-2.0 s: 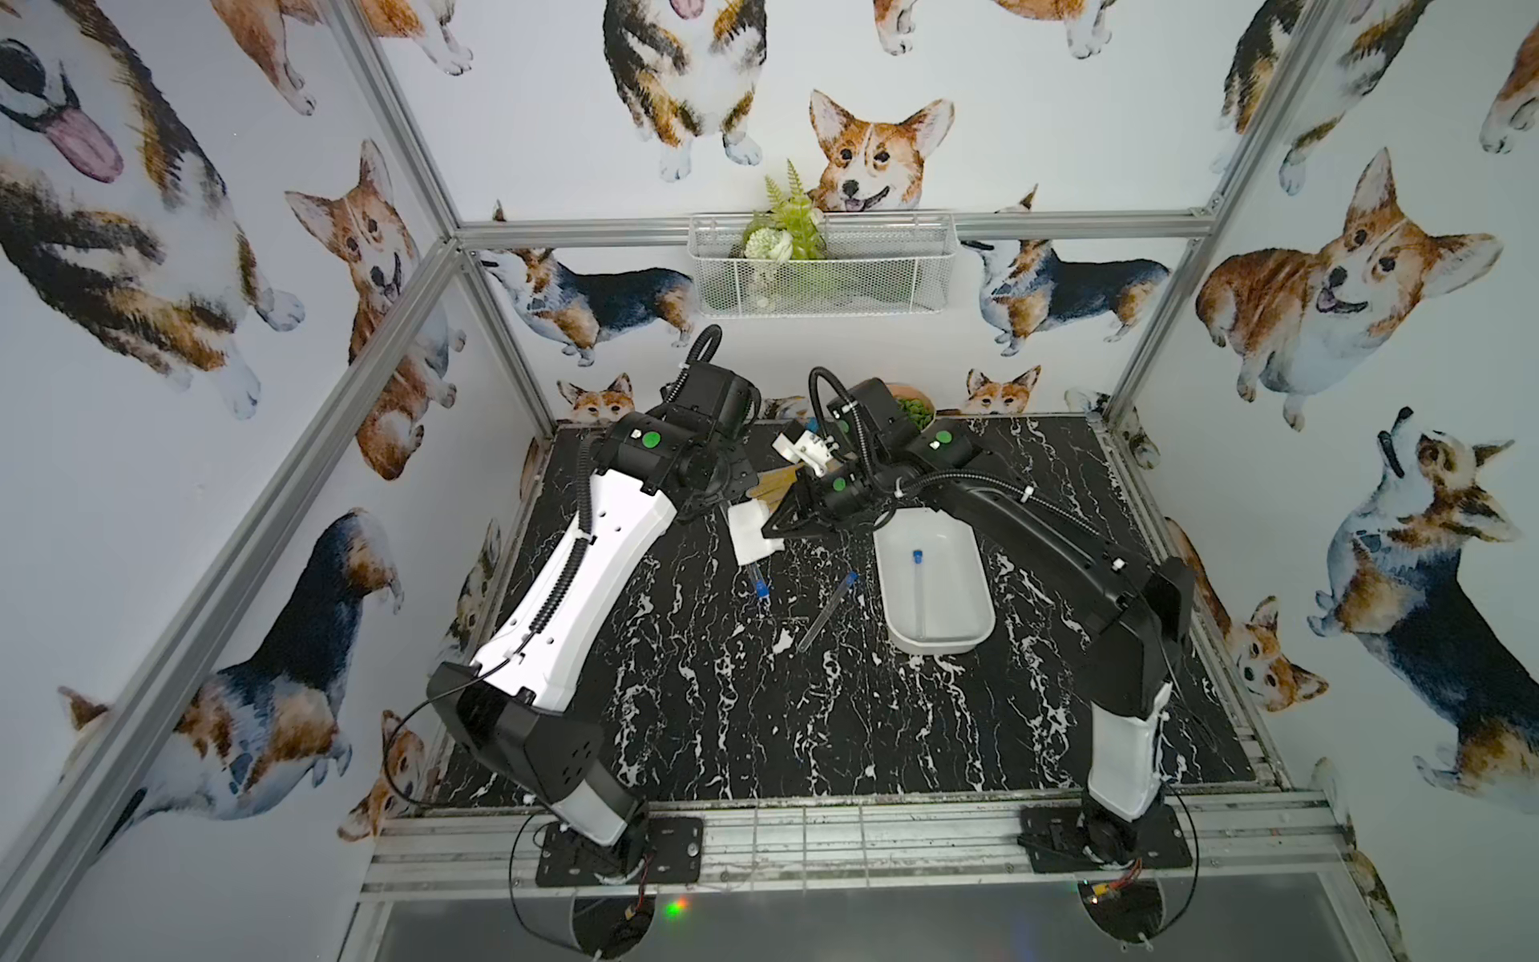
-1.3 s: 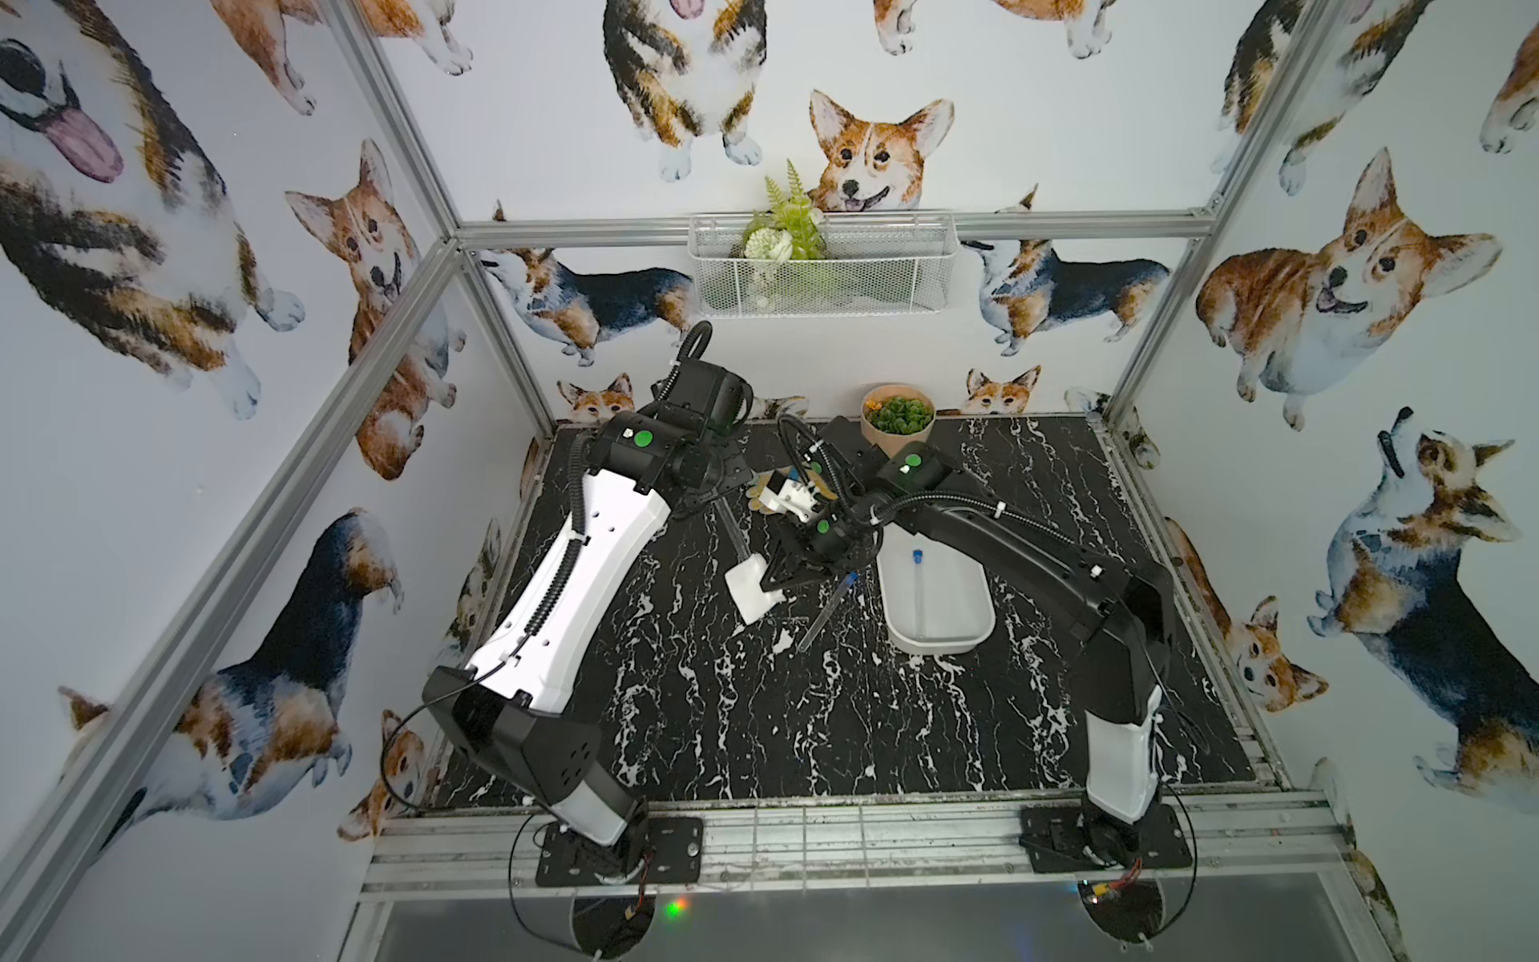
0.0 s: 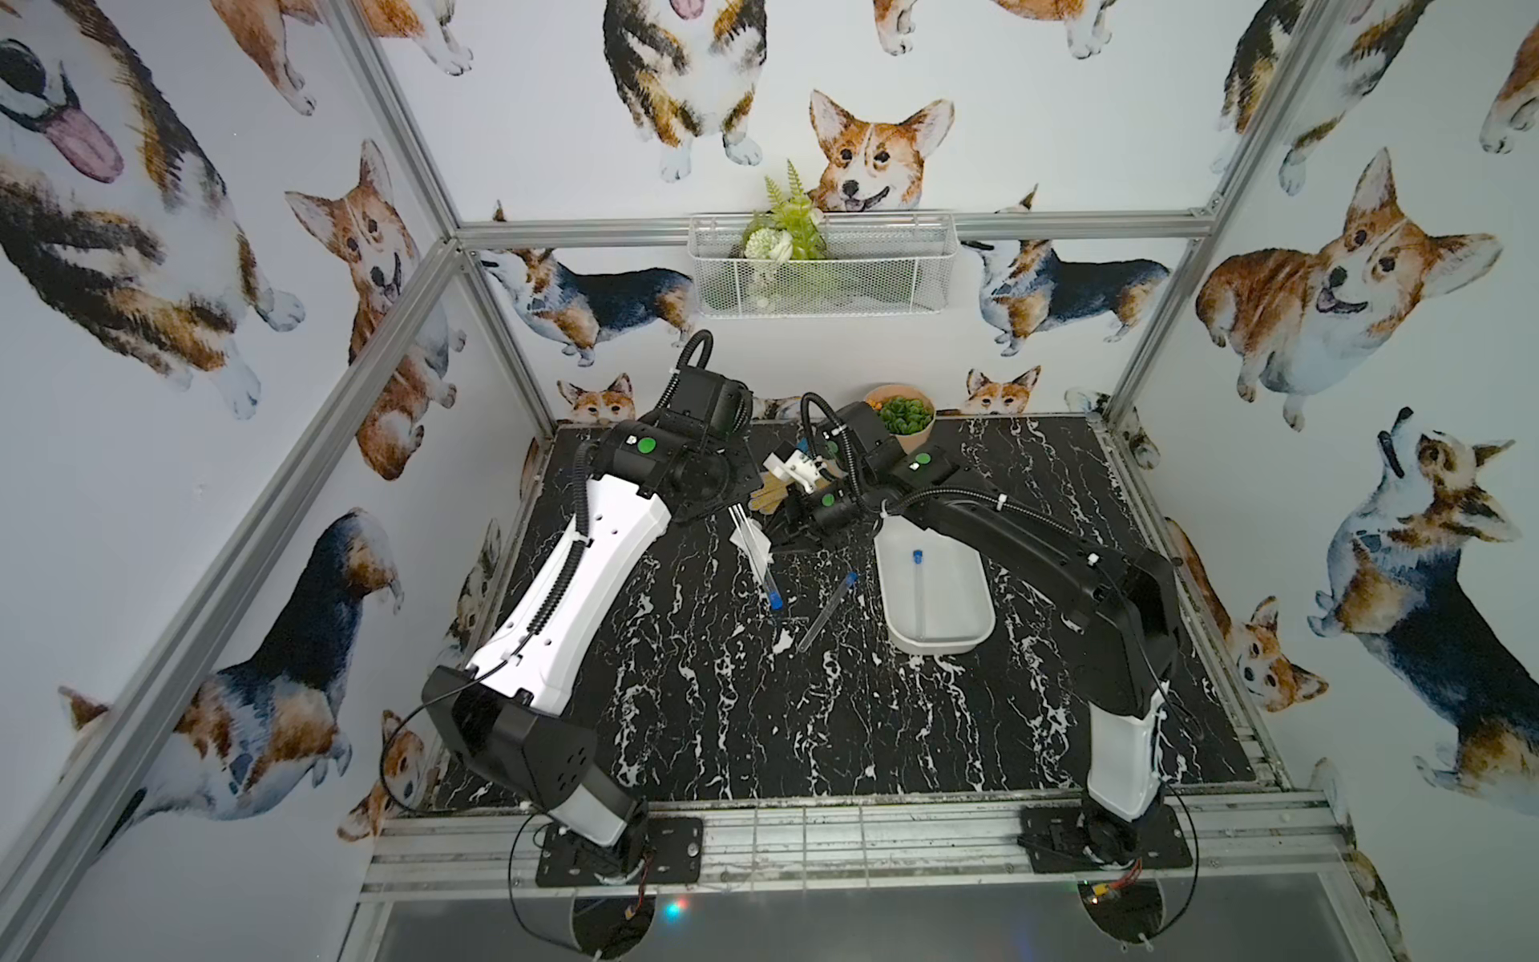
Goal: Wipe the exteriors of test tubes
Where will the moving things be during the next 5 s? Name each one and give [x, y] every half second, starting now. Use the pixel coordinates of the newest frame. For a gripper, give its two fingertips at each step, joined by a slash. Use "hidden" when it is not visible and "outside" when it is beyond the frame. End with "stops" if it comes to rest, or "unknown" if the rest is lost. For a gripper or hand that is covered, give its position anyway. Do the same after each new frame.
white wipe cloth: [753, 541] [765, 543] [850, 576] [978, 552] [1007, 564] [991, 545] [957, 540] [945, 549] [943, 555] [919, 556] [865, 580]
blue-capped test tube: [755, 560] [761, 556] [791, 532] [891, 552] [932, 596] [955, 596] stops
blue-capped test tube: [825, 613] [825, 613] [825, 613] [825, 613] [825, 613] [825, 613] [825, 613] [825, 613] [825, 611] [825, 588] [803, 564]
left gripper: [729, 515]/[741, 510] [735, 515]/[747, 510] [769, 492]/[781, 487] [873, 507]/[885, 504] [915, 554]/[927, 552] [892, 501]/[914, 497] [784, 534]/[810, 533] [816, 599]/[841, 604] [823, 602]/[839, 606] [820, 583]/[832, 585] [798, 554]/[810, 557]
right gripper: [762, 532]/[767, 539] [774, 530]/[779, 537] [859, 571]/[864, 579] [984, 551]/[989, 558] [1011, 564]/[1016, 571] [996, 547]/[1001, 554] [965, 542]/[969, 549] [953, 549]/[957, 557] [952, 556]/[957, 563] [928, 557]/[933, 565] [872, 561]/[879, 571]

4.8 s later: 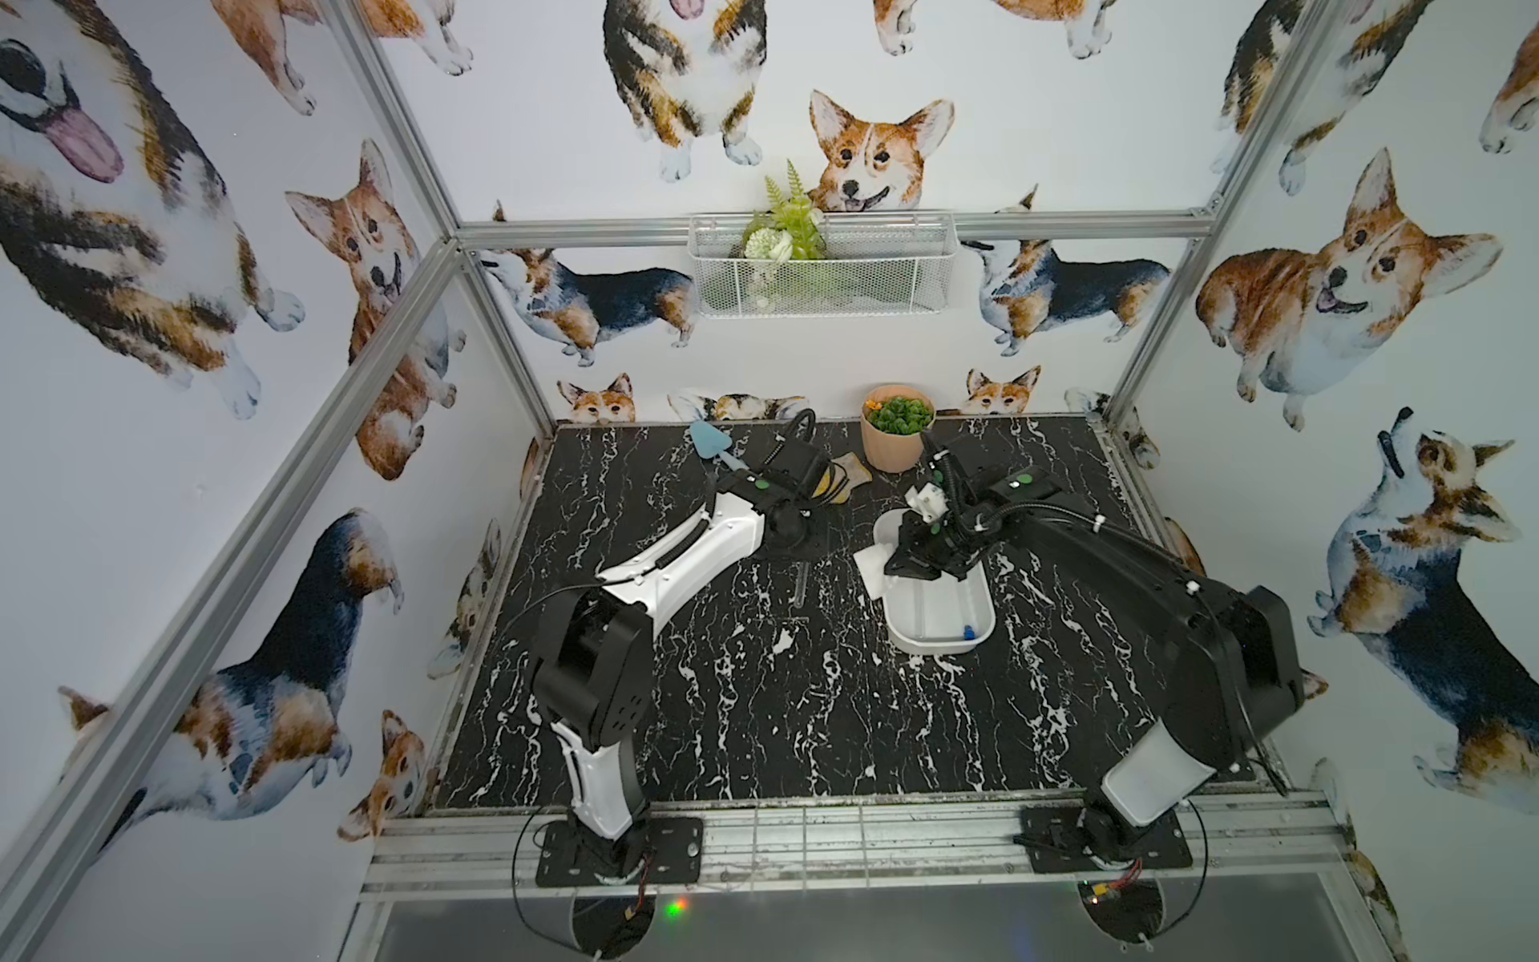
white wipe cloth: [875, 568] [849, 600] [827, 625] stops
right gripper: [882, 565]/[887, 572] [856, 556]/[866, 570] [825, 537]/[838, 556] [806, 512]/[815, 530] [826, 507]/[834, 522] [826, 509]/[833, 524] [818, 515]/[824, 528] [820, 517]/[825, 527] [820, 505]/[825, 514] stops

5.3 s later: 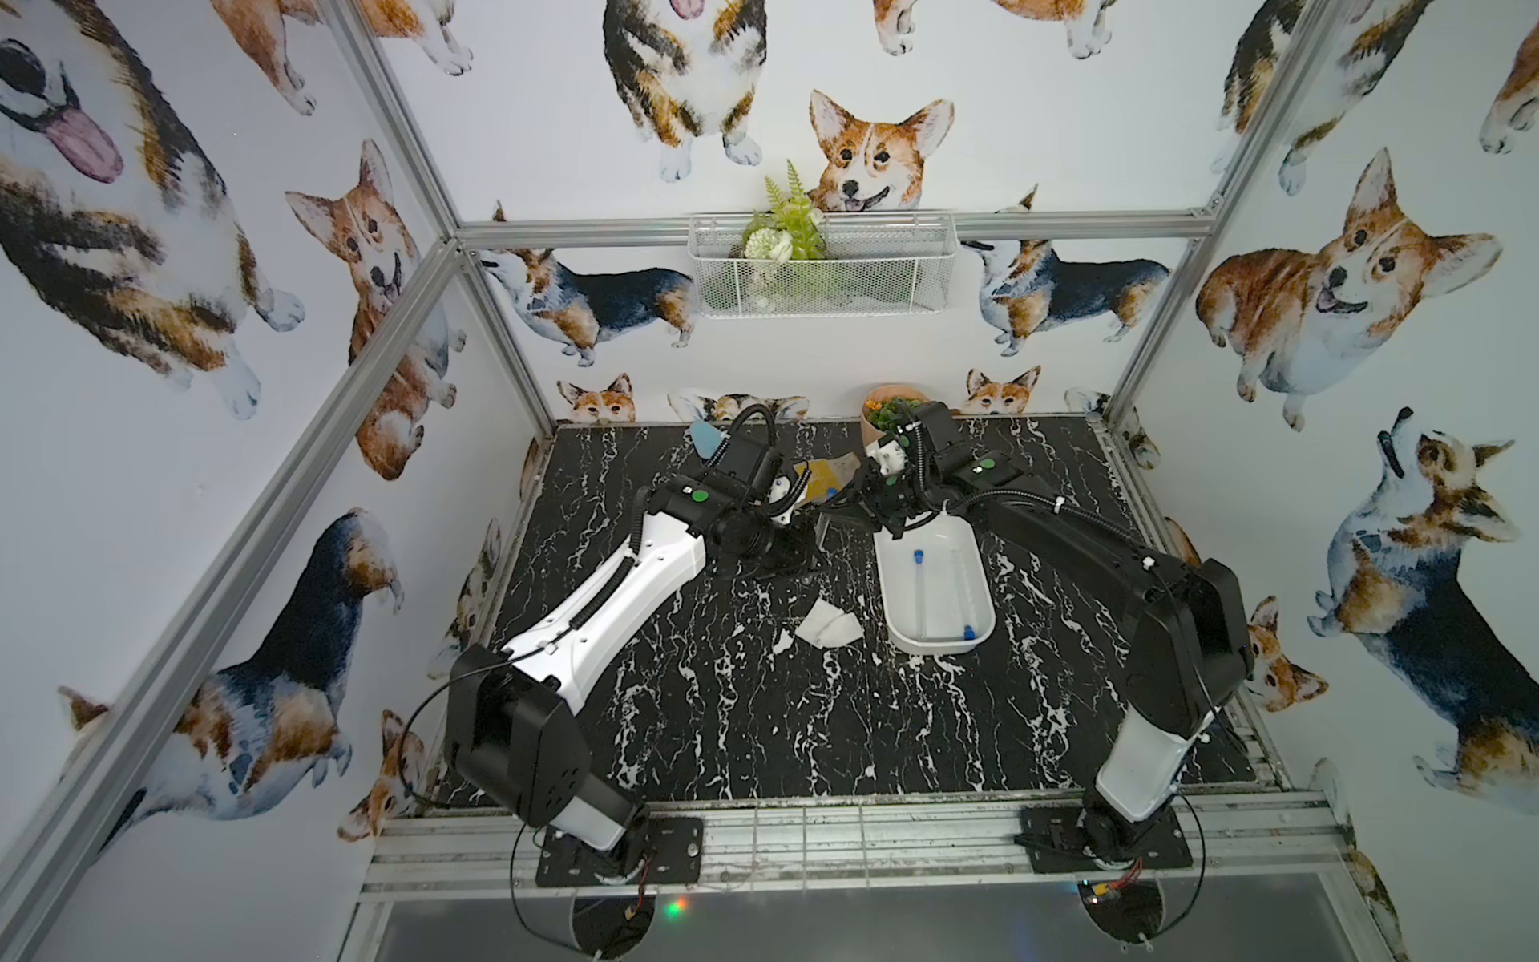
white wipe cloth: [827, 625] [827, 625] [827, 625] [827, 625] [830, 625] [830, 620] [835, 622] [826, 610] [813, 575] [821, 548] [830, 524]
blue-capped test tube: [808, 534] [801, 534] [741, 544] [731, 551] [733, 548] [737, 542] [738, 539] [755, 540] [788, 541] [804, 540] [810, 536]
left gripper: [791, 558]/[803, 565] [789, 558]/[801, 565] [731, 565]/[743, 572] [724, 572]/[736, 580] [726, 570]/[738, 577] [730, 563]/[742, 570] [731, 560]/[743, 568] [746, 562]/[758, 570] [777, 566]/[789, 573] [791, 567]/[803, 574] [796, 565]/[808, 572]
right gripper: [820, 500]/[825, 512] [849, 500]/[856, 517] [818, 592]/[839, 601] [818, 633]/[842, 637] [825, 635]/[839, 637] [824, 621]/[843, 625] [822, 614]/[847, 617] [826, 607]/[836, 608] [815, 573]/[821, 579] [814, 549]/[819, 557] [822, 522]/[827, 529]

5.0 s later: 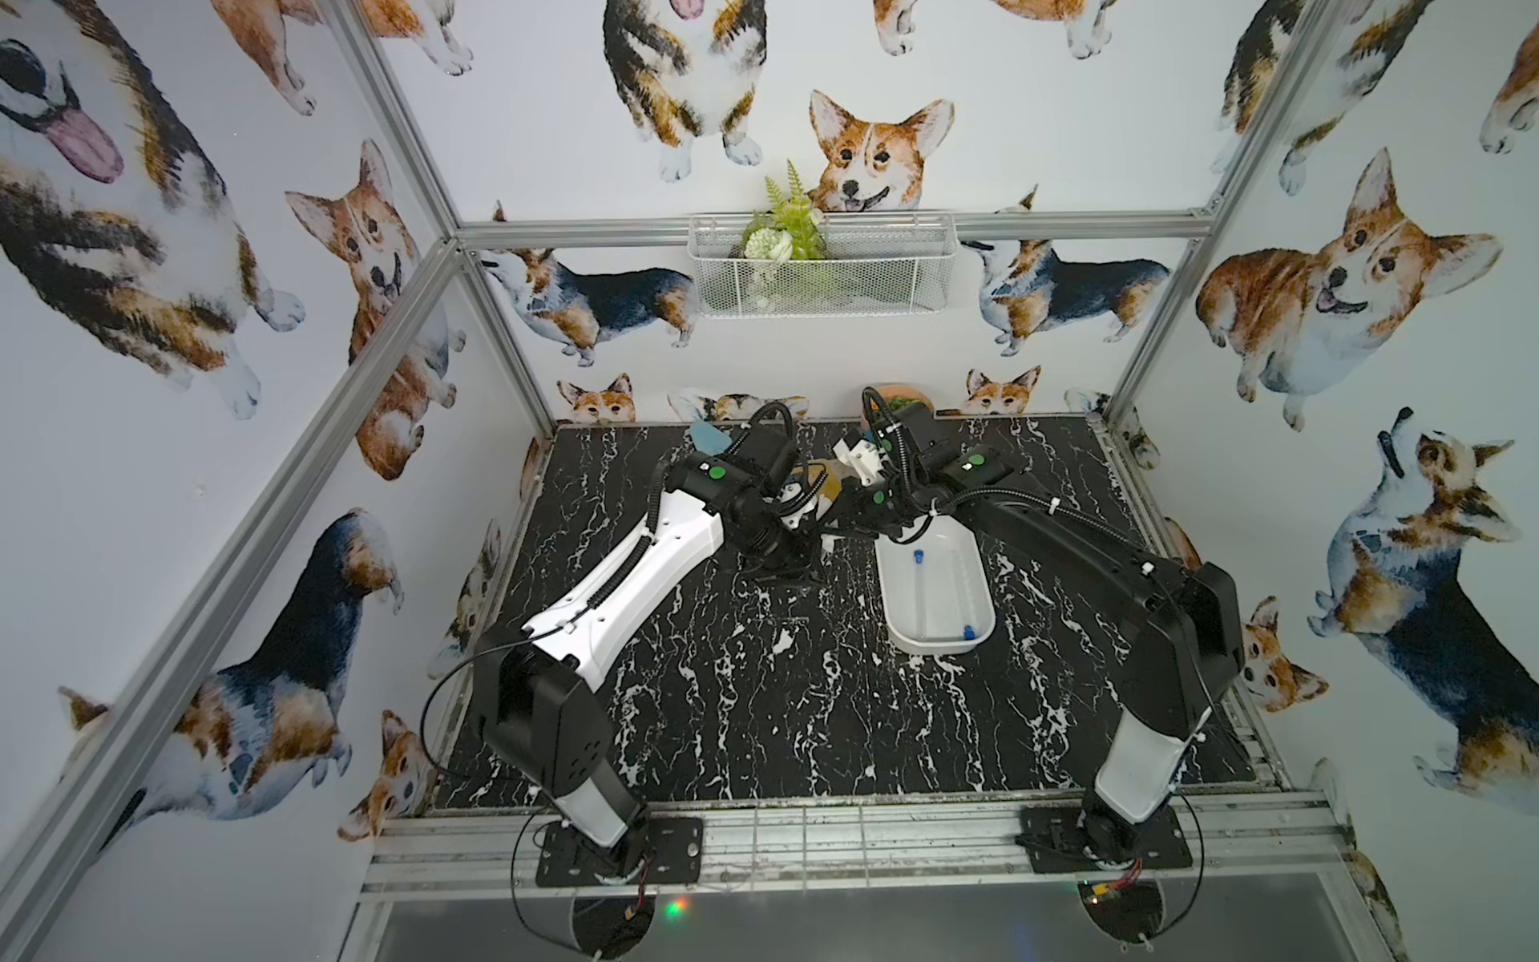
white wipe cloth: [830, 524] [836, 527] [838, 516] [840, 502] [840, 514] [838, 495] [842, 536] stops

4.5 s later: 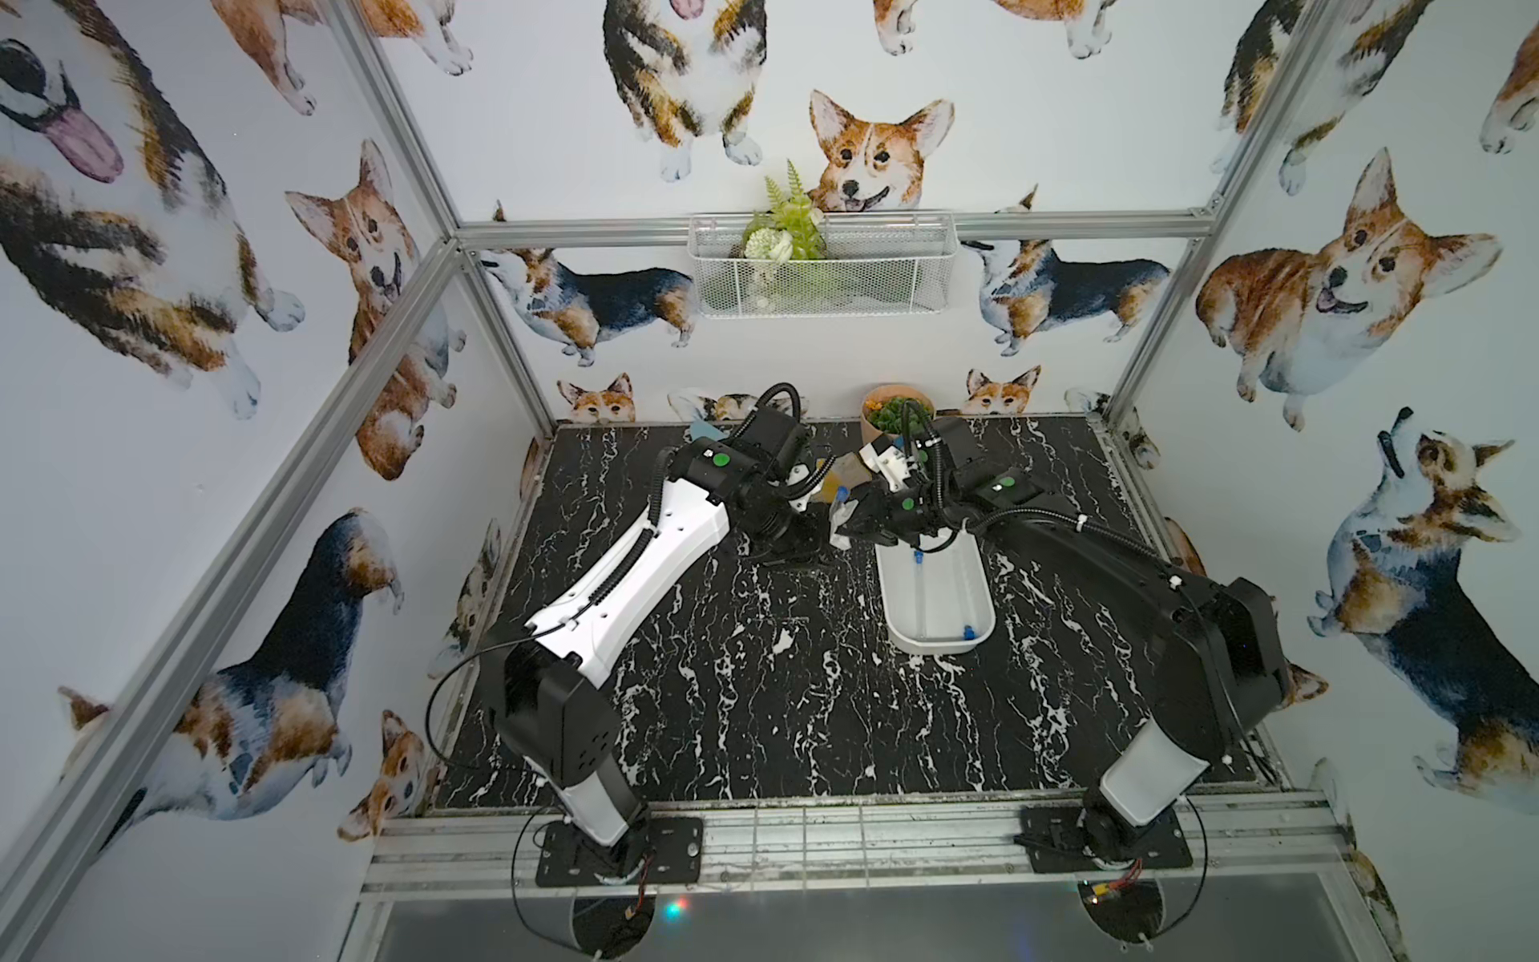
white wipe cloth: [844, 522] [844, 524] [844, 525] [844, 502] [845, 482] [836, 486] [829, 501] [831, 500] [831, 506] [838, 539] [839, 527]
right gripper: [834, 527]/[839, 534] [832, 532]/[837, 539] [831, 534]/[835, 542] [843, 506]/[848, 513] [852, 481]/[856, 488] [837, 489]/[842, 497] [832, 509]/[837, 516] [835, 502]/[839, 509] [831, 511]/[836, 518] [830, 548]/[835, 555] [830, 528]/[834, 535]

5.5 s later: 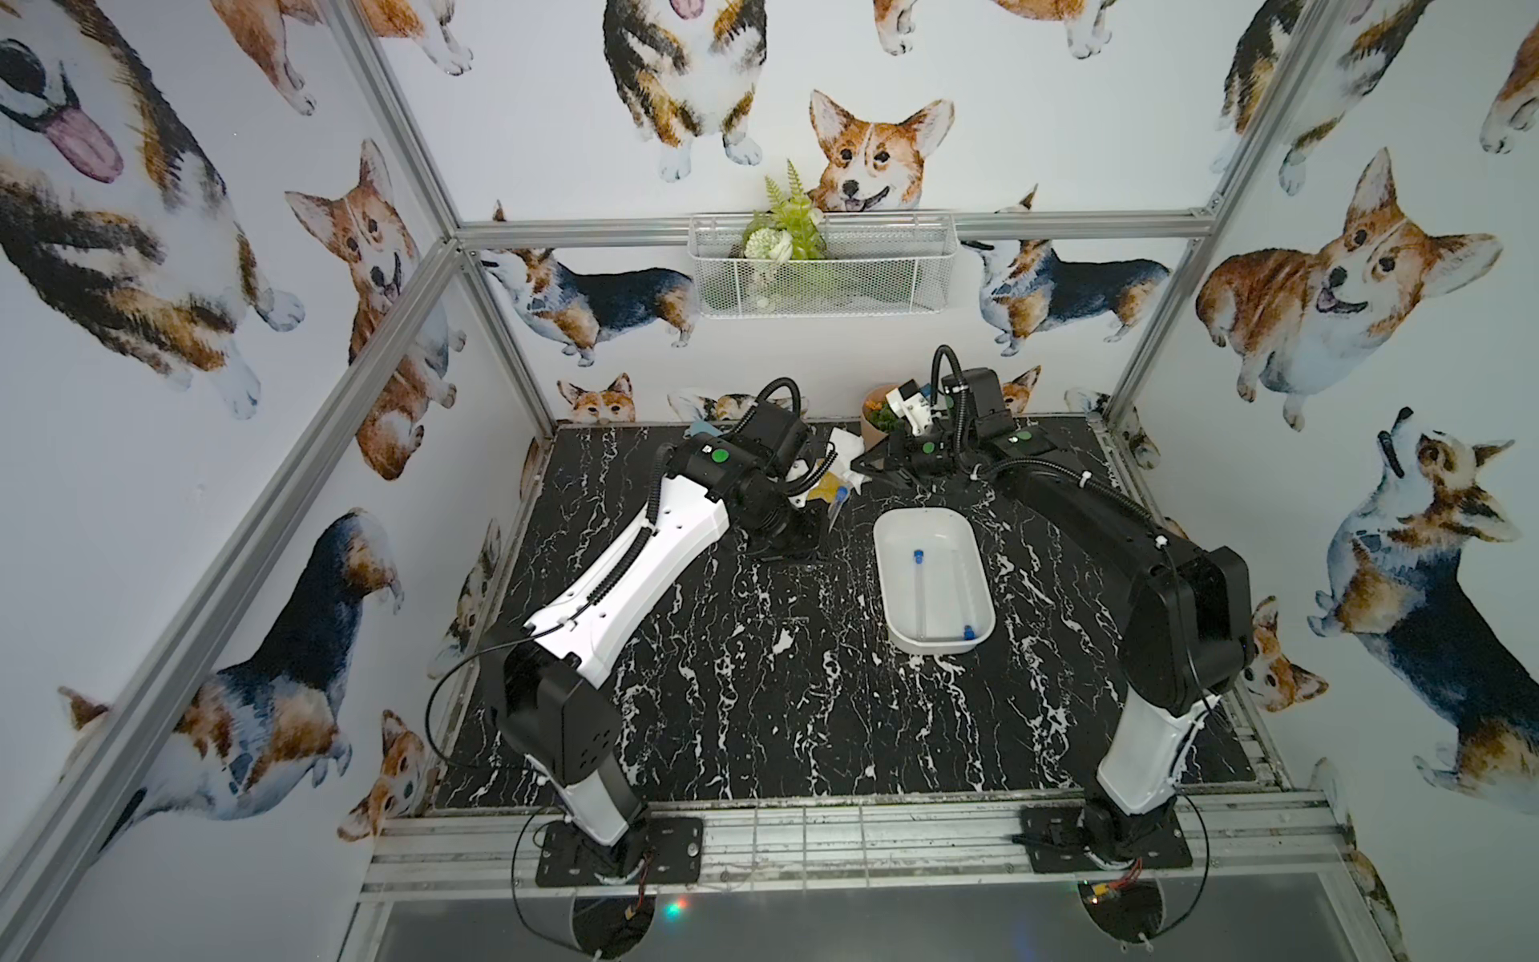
white wipe cloth: [846, 459] [824, 500] [832, 510] [836, 488] [856, 540] [927, 582] [969, 581] [1002, 579] [978, 578] [954, 576] [933, 575]
blue-capped test tube: [959, 596] [959, 596] [959, 596] [959, 596] [959, 596] [959, 596] [959, 596] [953, 595] [906, 587] [858, 579] [818, 572]
blue-capped test tube: [827, 522] [825, 522] [824, 522] [821, 522] [832, 519] [884, 516] [911, 542] [929, 565] [884, 563] [838, 562] [798, 560]
blue-capped test tube: [919, 592] [919, 592] [919, 592] [919, 592] [919, 592] [919, 592] [919, 592] [913, 591] [873, 583] [833, 576] [798, 570]
white plastic tray: [933, 580] [933, 580] [933, 580] [933, 580] [933, 580] [933, 580] [933, 580] [928, 579] [895, 575] [861, 571] [832, 568]
left gripper: [806, 546]/[818, 553] [806, 546]/[818, 553] [805, 548]/[817, 556] [801, 548]/[813, 555] [814, 542]/[826, 549] [870, 534]/[882, 538] [903, 549]/[916, 553] [918, 563]/[933, 564] [824, 561]/[843, 559] [731, 559]/[754, 553] [649, 558]/[676, 548]
right gripper: [851, 462]/[856, 469] [826, 505]/[831, 512] [829, 517]/[834, 524] [842, 493]/[847, 500] [855, 545]/[860, 553] [932, 589]/[936, 596] [975, 584]/[980, 591] [1010, 577]/[1015, 585] [992, 557]/[1002, 568] [975, 537]/[988, 551] [959, 519]/[976, 536]

